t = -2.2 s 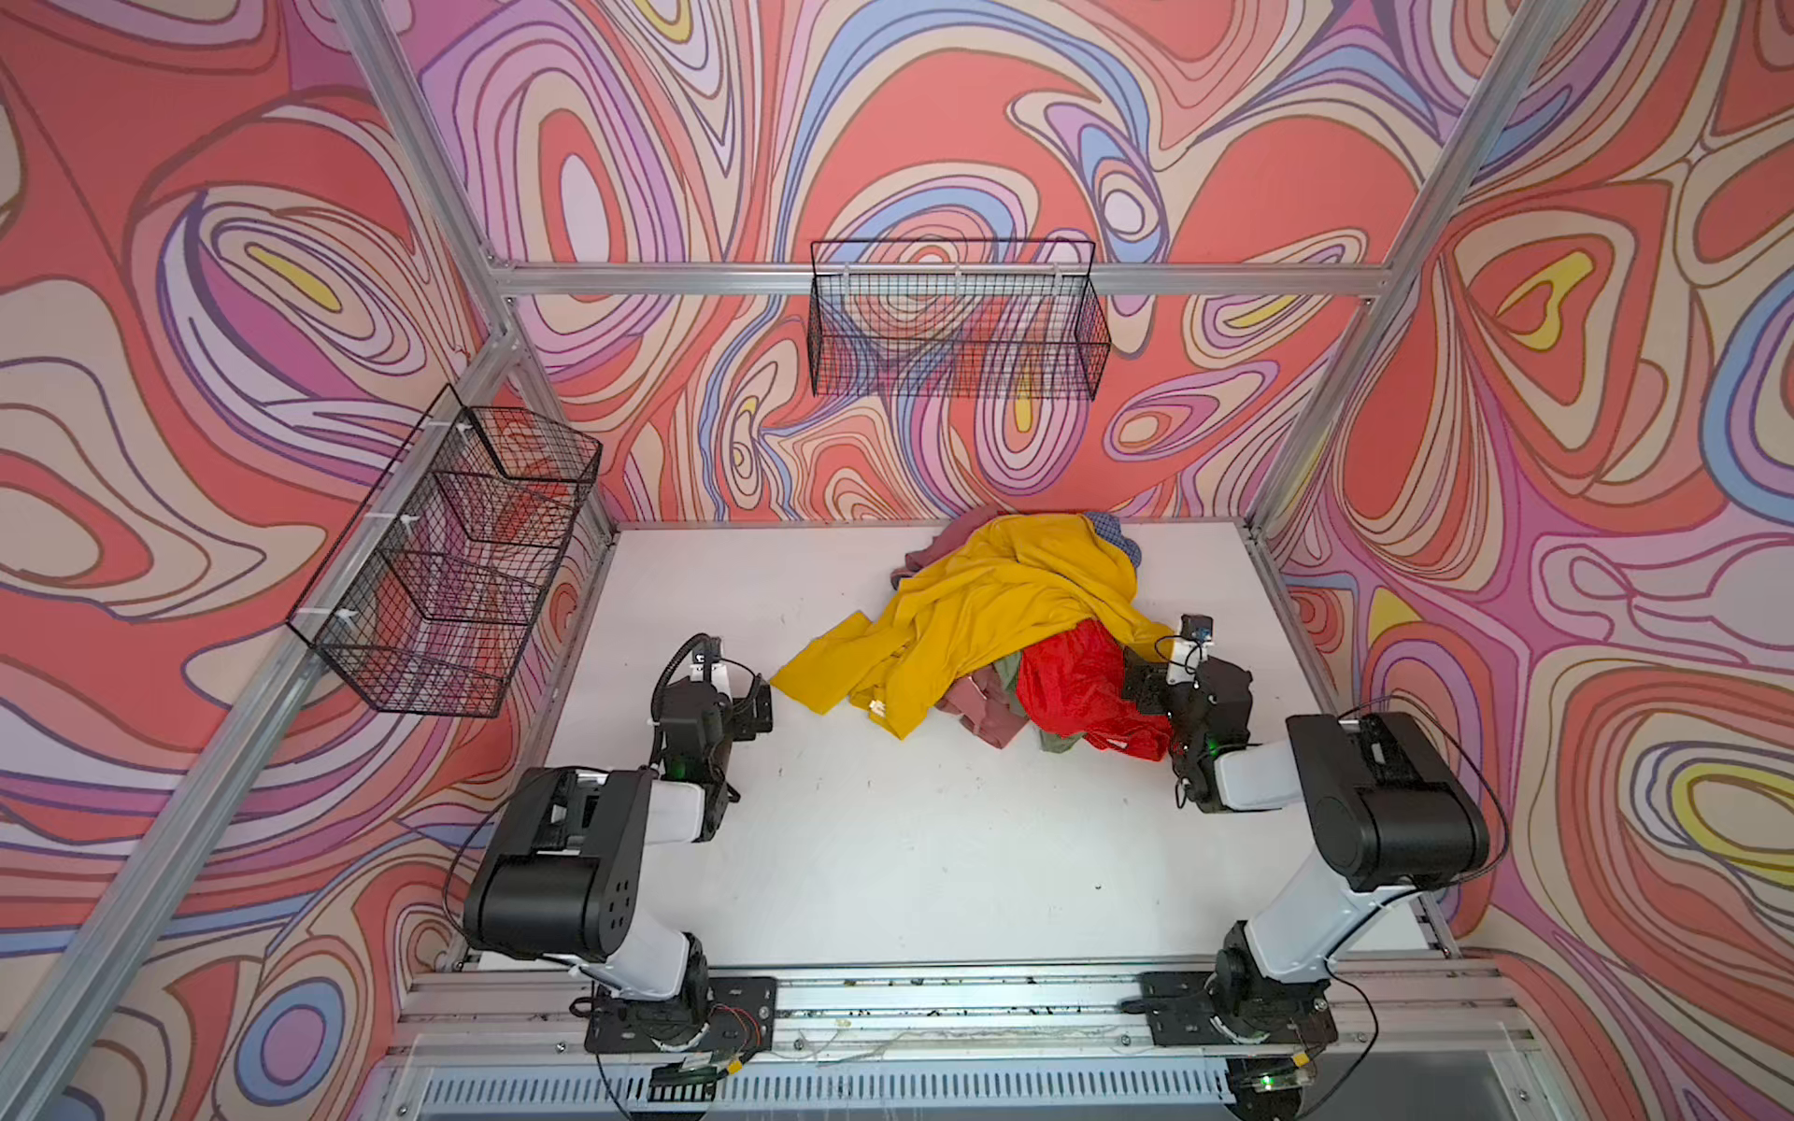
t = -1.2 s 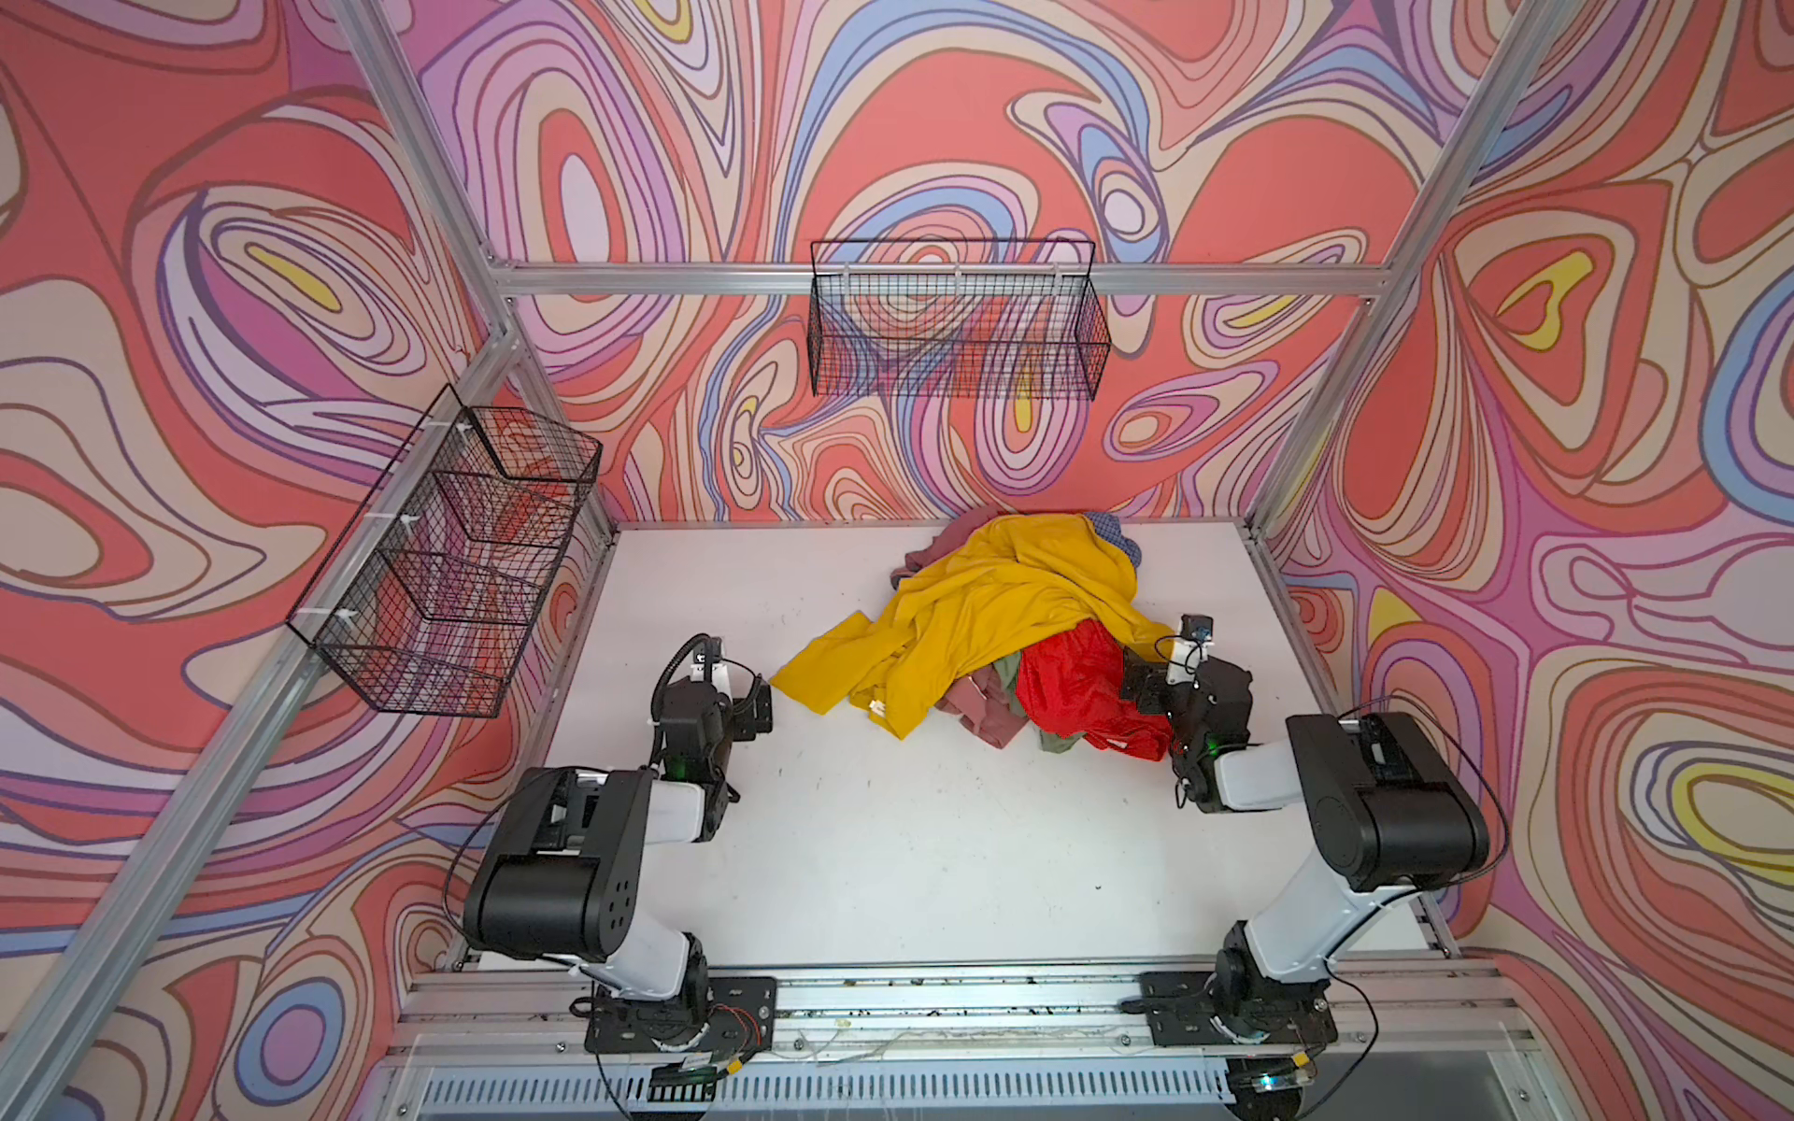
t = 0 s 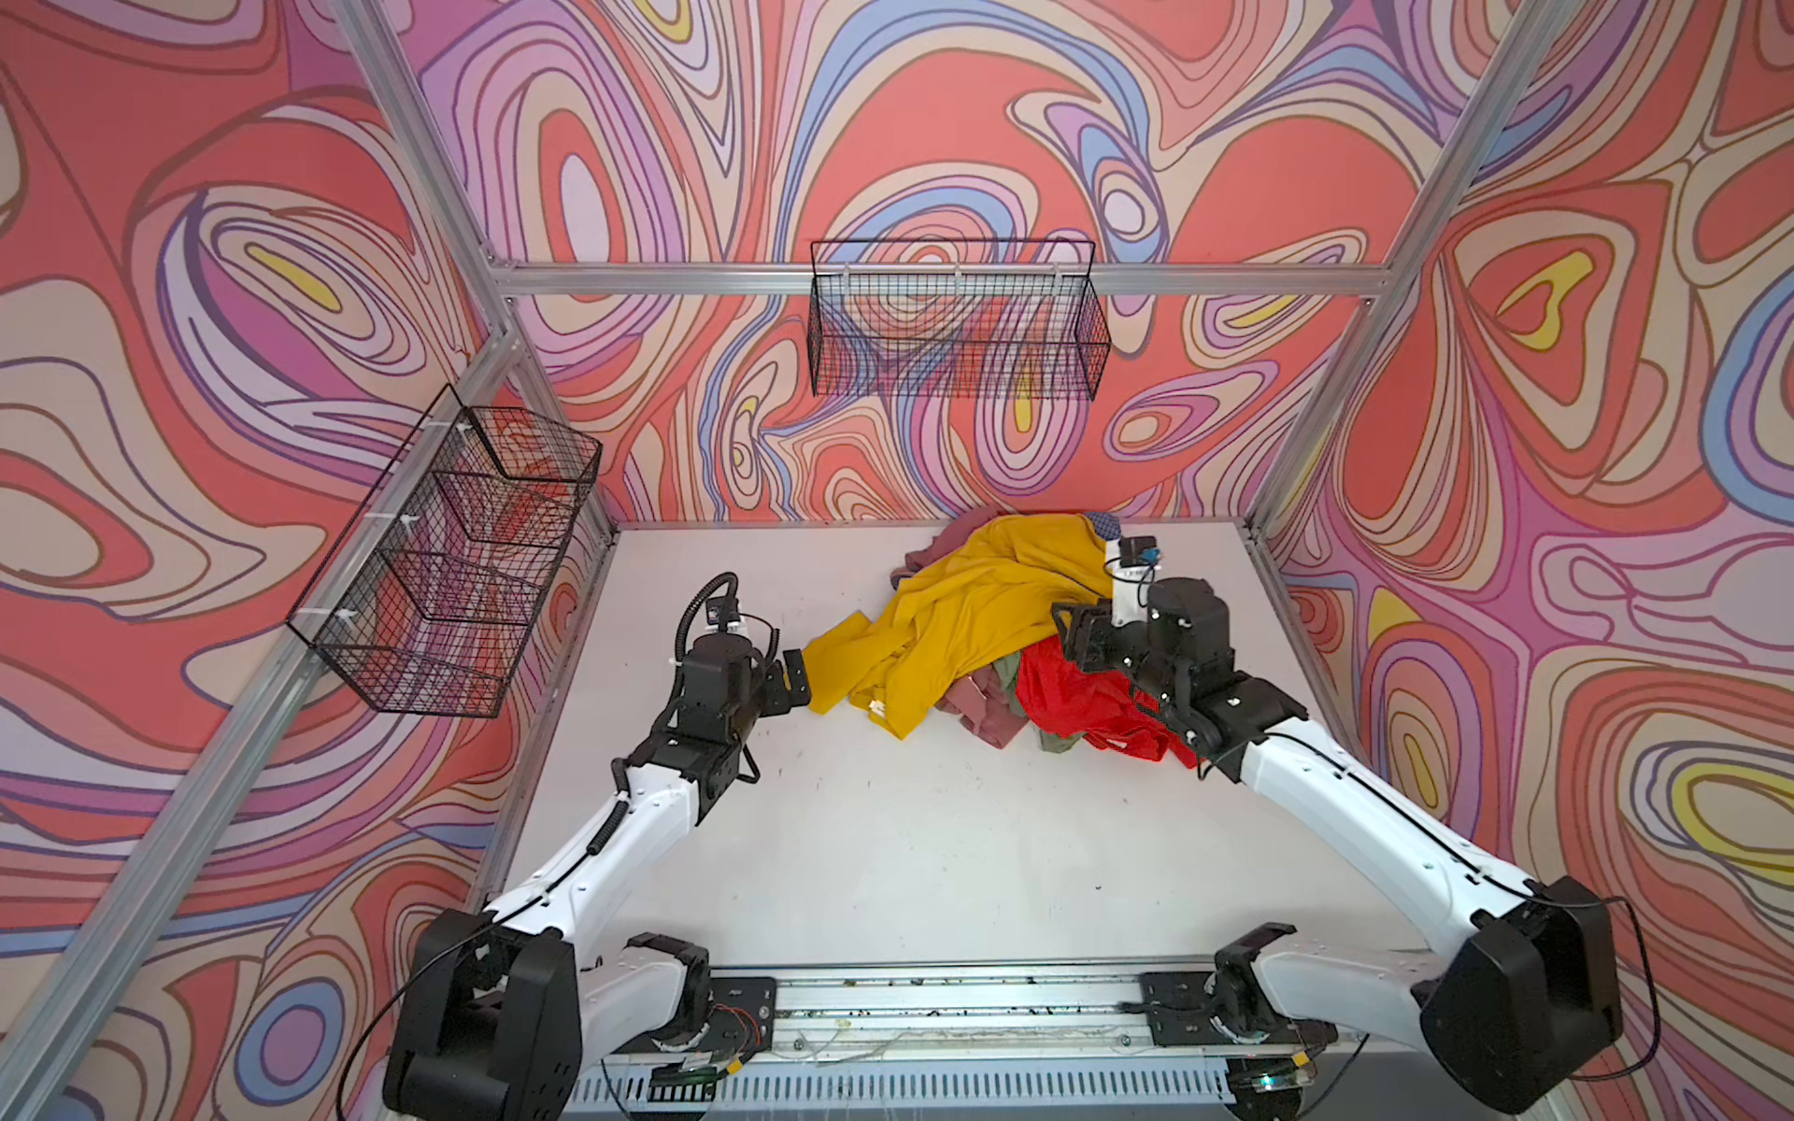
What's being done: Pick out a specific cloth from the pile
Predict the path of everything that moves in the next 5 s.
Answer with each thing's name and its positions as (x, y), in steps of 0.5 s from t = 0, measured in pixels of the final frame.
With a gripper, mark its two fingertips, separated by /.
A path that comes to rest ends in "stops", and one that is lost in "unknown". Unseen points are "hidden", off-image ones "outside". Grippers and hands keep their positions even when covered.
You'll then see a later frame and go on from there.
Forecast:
pink cloth with grey trim: (987, 689) (987, 689) (987, 689) (987, 689) (987, 687) (978, 676) (1020, 626) (1039, 584) (1054, 552) (1079, 513) (1098, 477)
yellow cloth: (981, 608) (981, 608) (981, 608) (983, 606) (984, 603) (995, 603) (1002, 606) (1000, 613) (998, 617) (1007, 613) (1017, 608)
robot's left gripper: (731, 661)/(798, 650) (725, 671)/(792, 655) (719, 684)/(786, 665) (715, 687)/(783, 669) (714, 692)/(783, 674) (719, 695)/(787, 678) (745, 691)/(809, 677) (763, 689)/(825, 677) (795, 687)/(857, 681) (809, 678)/(870, 674) (814, 652)/(877, 645)
robot's right gripper: (1053, 608)/(1095, 604) (965, 700)/(1005, 678) (948, 724)/(978, 698) (961, 706)/(986, 685) (977, 684)/(978, 683) (991, 620)/(993, 619) (1063, 542)/(1064, 542) (1090, 513)/(1091, 513) (1127, 455)/(1129, 455) (1150, 438)/(1152, 438) (1142, 380)/(1143, 380)

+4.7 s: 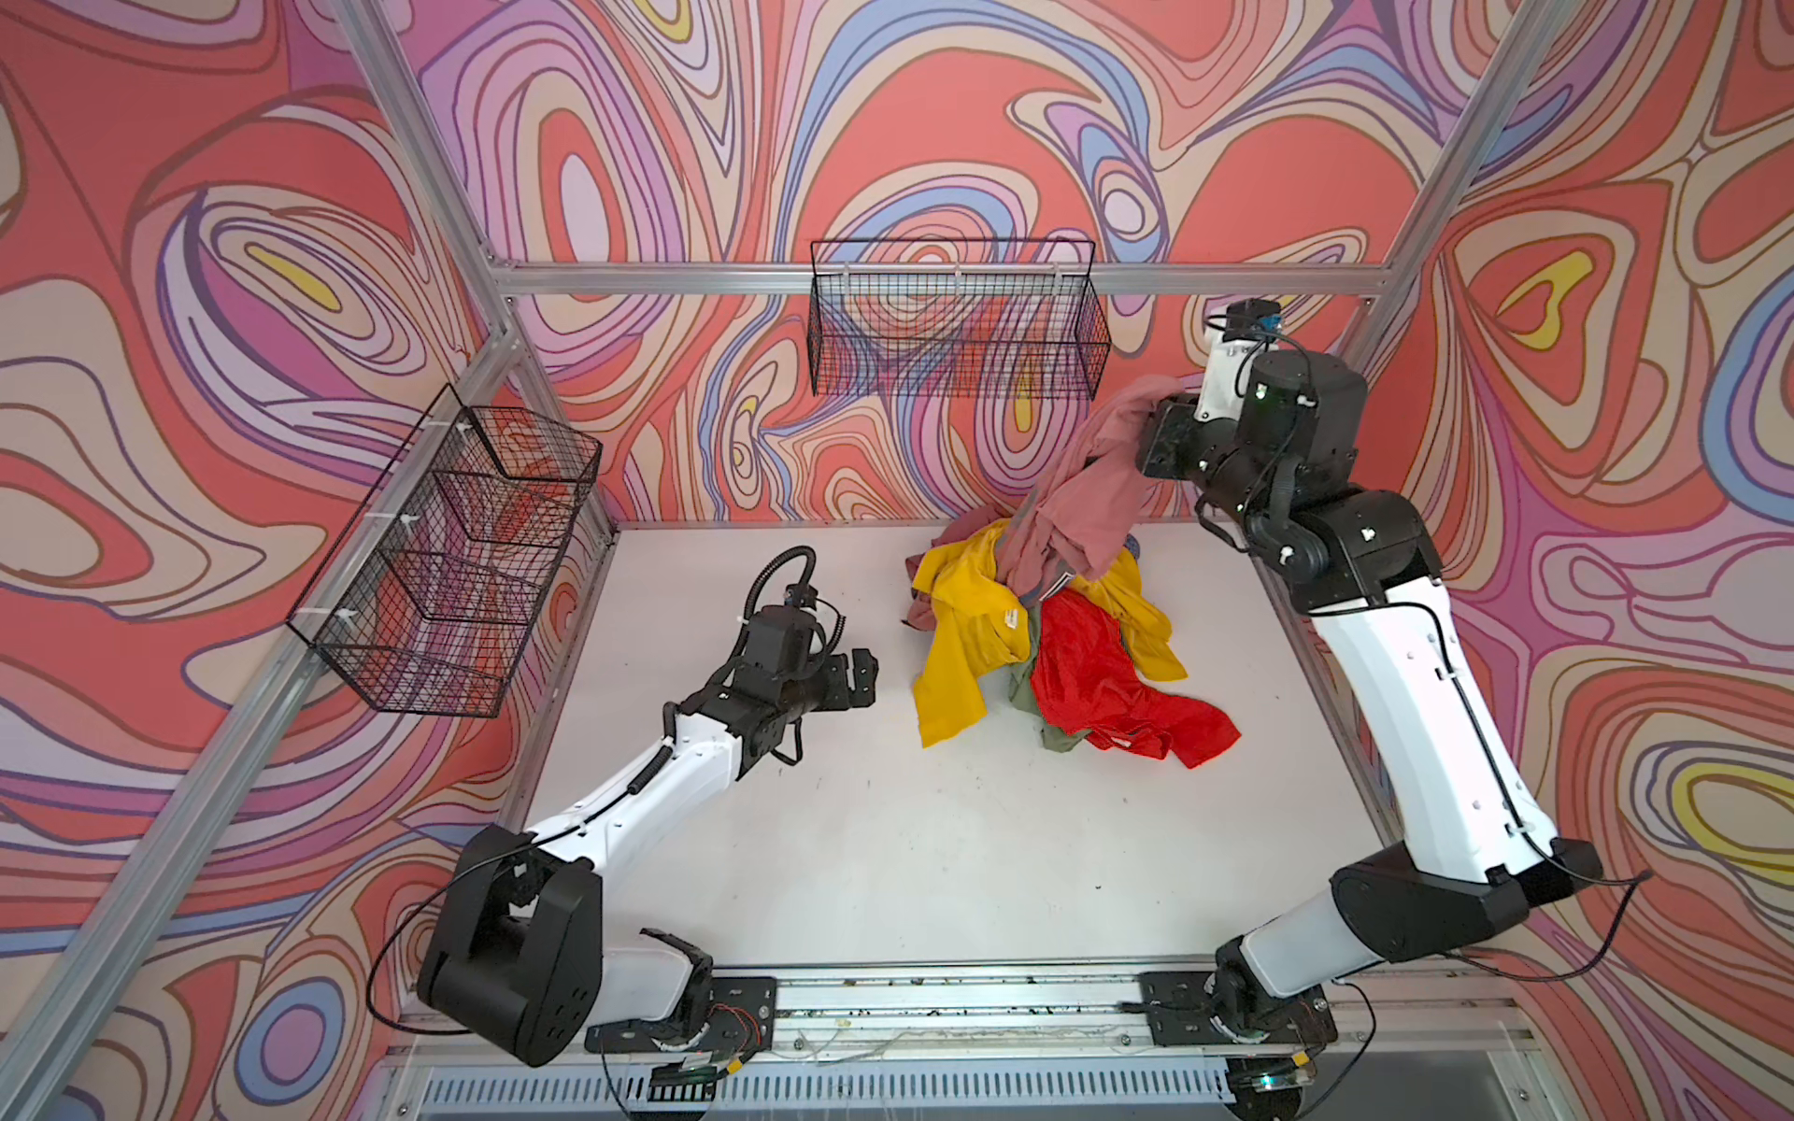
pink cloth with grey trim: (1090, 493) (1105, 464) (1104, 465) (1025, 597) (1012, 594) (1018, 596) (1020, 629) (1020, 619) (1062, 615) (991, 616) (814, 629)
robot's left gripper: (815, 666)/(877, 662) (834, 634)/(896, 628) (848, 627)/(914, 621) (825, 653)/(896, 656) (934, 628)/(989, 661) (1004, 614)/(1013, 620) (1026, 569)/(1027, 569) (995, 501)/(996, 501) (1085, 468)/(1086, 469) (1003, 427)/(1004, 428) (794, 468)/(796, 468)
robot's right gripper: (1154, 402)/(1156, 402) (1155, 359)/(1157, 359) (1163, 341)/(1164, 340) (1056, 493)/(1058, 493) (1041, 493)/(1042, 493) (1043, 494)/(1044, 494) (1049, 547)/(1097, 538) (1049, 556)/(1115, 544) (1070, 555)/(1138, 547) (1065, 566)/(1124, 556) (1016, 576)/(1063, 563)

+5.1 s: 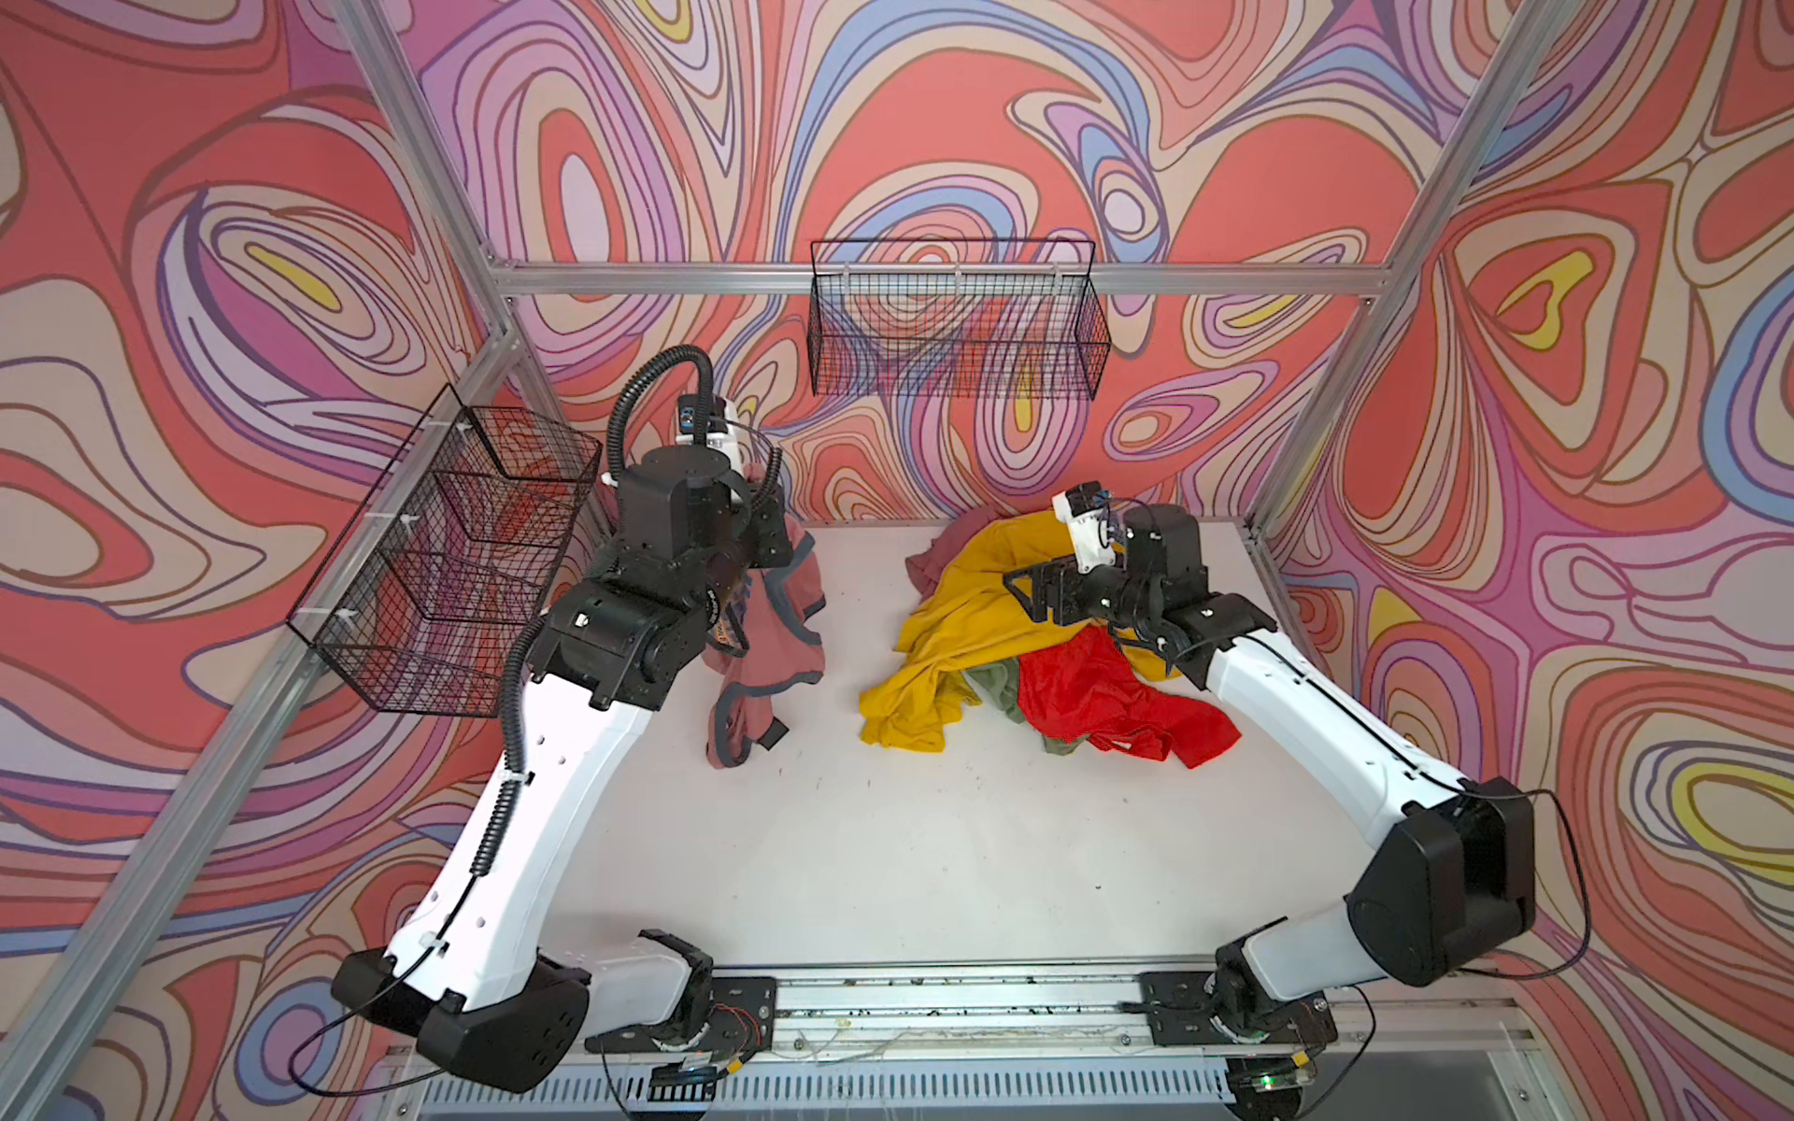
pink cloth with grey trim: (760, 633) (762, 686) (748, 668) (733, 638) (744, 642) (740, 642) (743, 653) stops
robot's left gripper: (763, 484)/(764, 484) (747, 525)/(748, 525) (698, 457)/(699, 457) (741, 551)/(742, 551) (702, 646)/(704, 646) (715, 626)/(716, 626) (744, 659)/(745, 659) (704, 696)/(750, 684) (717, 655)/(778, 652) (742, 649)/(804, 665) (750, 657)/(800, 668)

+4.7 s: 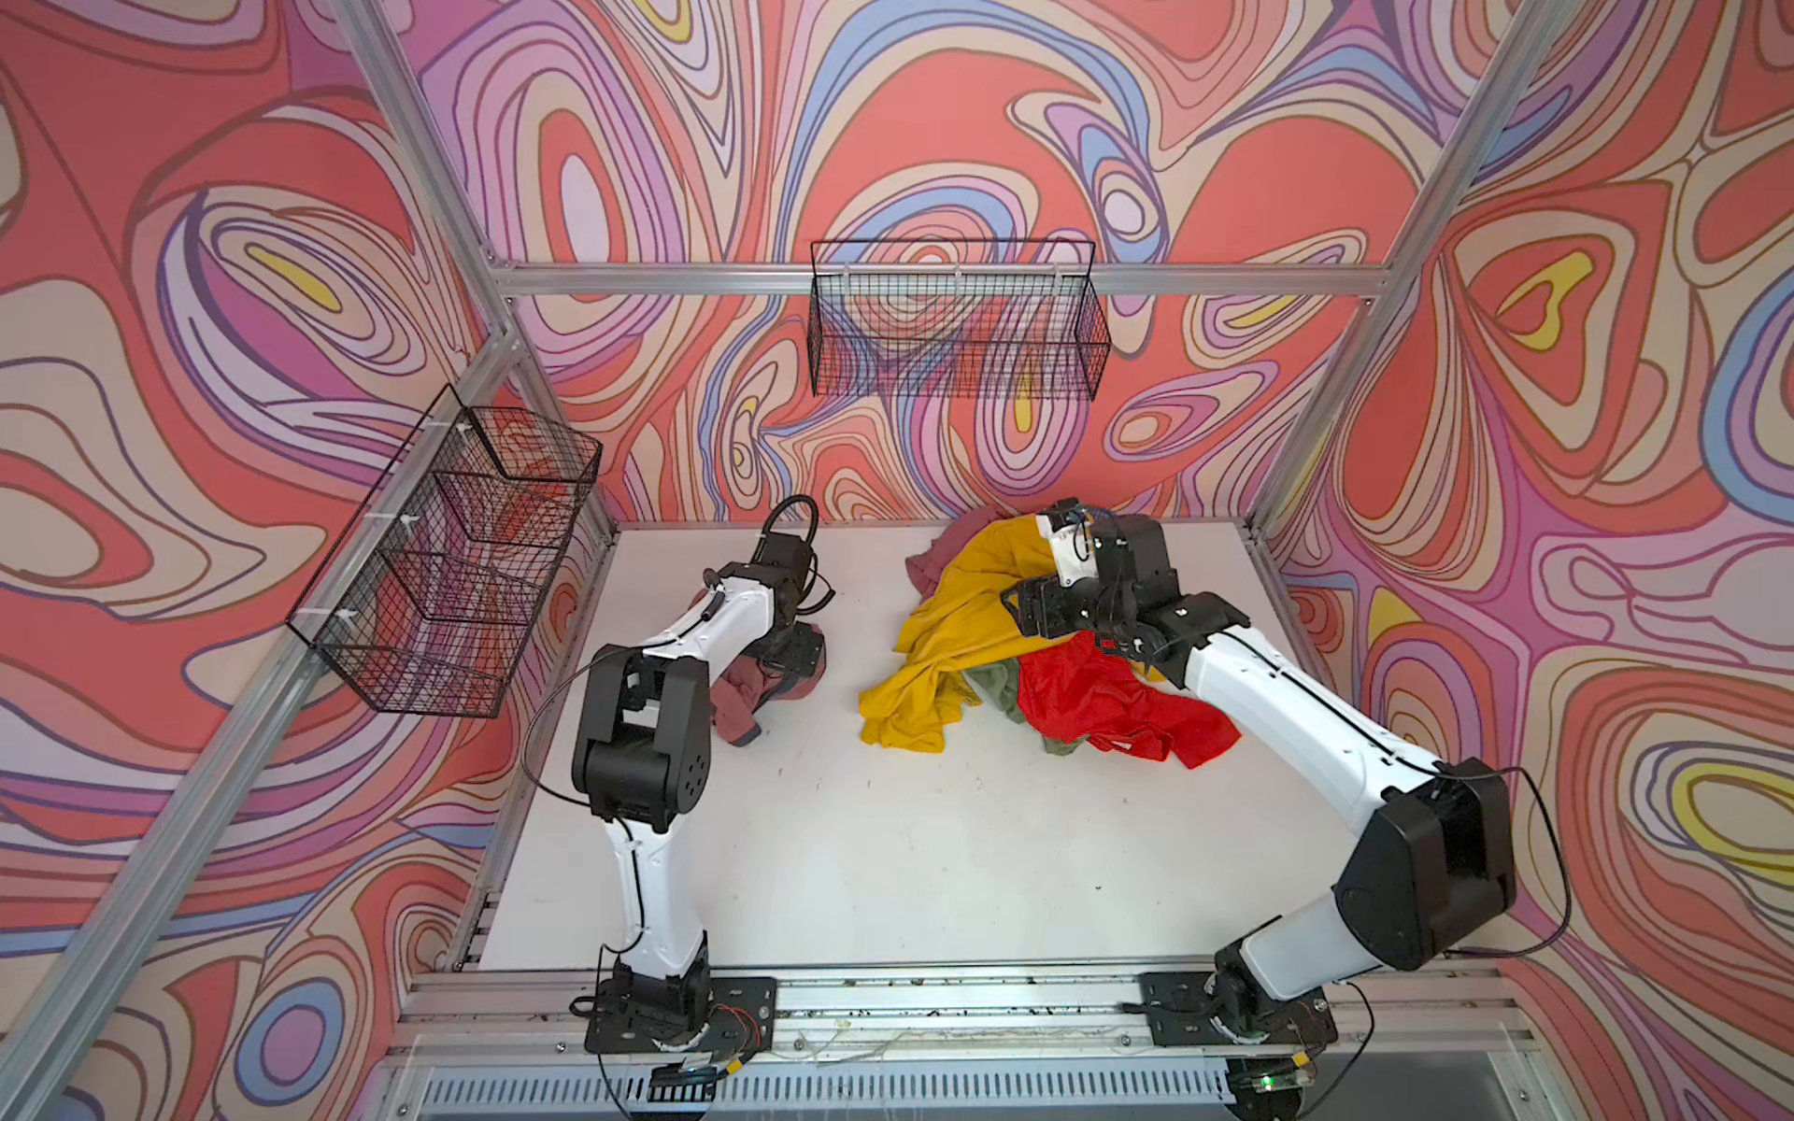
pink cloth with grey trim: (748, 664) (739, 669) (722, 668) (717, 652) (718, 649) (716, 649) (715, 638) stops
robot's left gripper: (743, 646)/(802, 660) (762, 659)/(783, 662) (757, 642)/(763, 642) (739, 608)/(746, 607) (746, 621)/(757, 620) (723, 607)/(778, 603) (737, 624)/(806, 624) (709, 644)/(781, 636) (699, 656)/(772, 646) (690, 664)/(763, 655) (676, 683)/(744, 677)
robot's right gripper: (1002, 597)/(1051, 583) (1004, 597)/(1053, 582) (1007, 596)/(1056, 582) (1007, 596)/(1056, 582) (1008, 596)/(1056, 582) (1011, 594)/(1063, 579) (1079, 613)/(1139, 604) (1117, 651)/(1182, 651) (1144, 657)/(1209, 665) (1127, 661)/(1188, 664) (1128, 647)/(1190, 649)

